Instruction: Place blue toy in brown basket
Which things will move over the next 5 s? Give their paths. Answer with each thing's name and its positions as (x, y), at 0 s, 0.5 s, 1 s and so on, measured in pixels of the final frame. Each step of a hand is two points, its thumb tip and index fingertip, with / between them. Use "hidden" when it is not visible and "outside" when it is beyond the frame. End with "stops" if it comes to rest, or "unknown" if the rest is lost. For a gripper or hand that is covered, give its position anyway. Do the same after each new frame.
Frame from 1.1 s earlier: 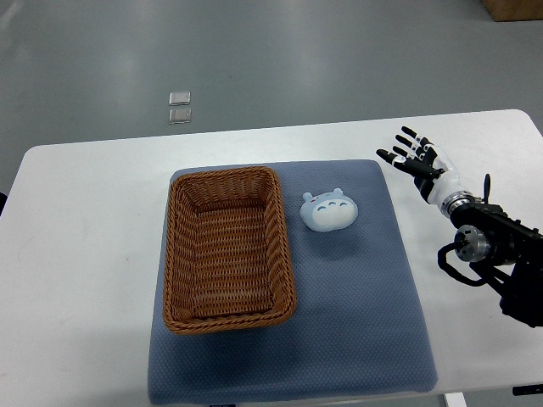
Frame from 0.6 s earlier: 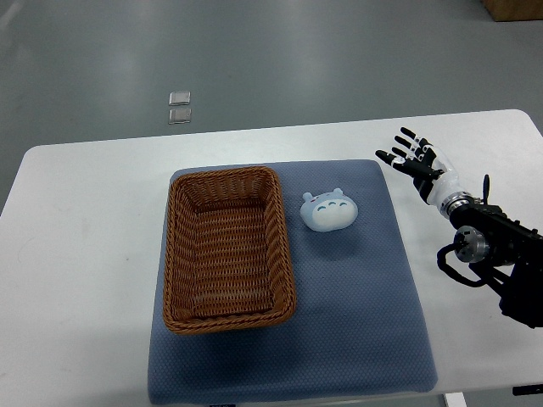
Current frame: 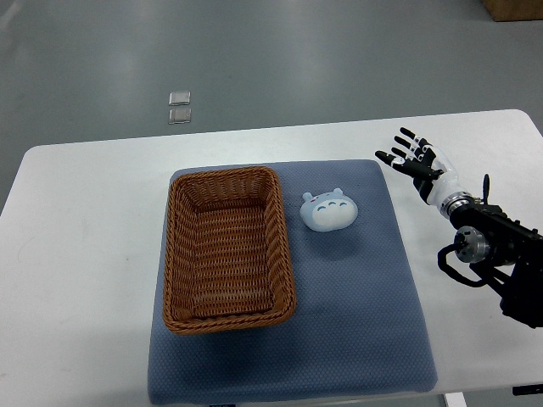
blue plush toy: (329, 211) (329, 211) (329, 211) (329, 211) (329, 211) (330, 209) (333, 195) (337, 182) (294, 168) (245, 180) (234, 233)
five-fingered robot hand: (376, 153)/(400, 129) (375, 152)/(400, 127) (369, 155)/(392, 124) (354, 168)/(368, 125) (336, 202)/(321, 145) (335, 223)/(305, 172) (334, 210)/(313, 167) (333, 197)/(320, 163) (289, 183)/(275, 153) (245, 189)/(218, 154) (243, 223)/(197, 176)

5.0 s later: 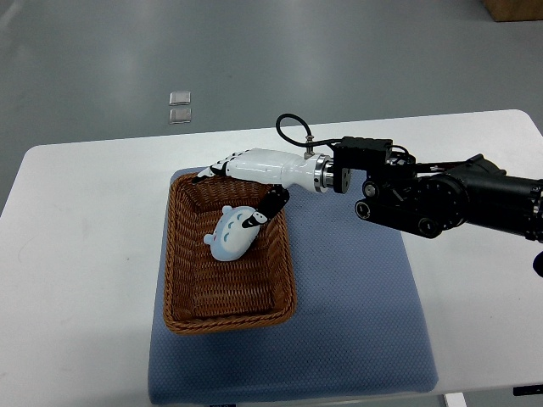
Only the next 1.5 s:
five-fingered robot hand: (243, 225)/(196, 177) (295, 157)/(288, 105) (354, 136)/(375, 100) (368, 130)/(393, 102)

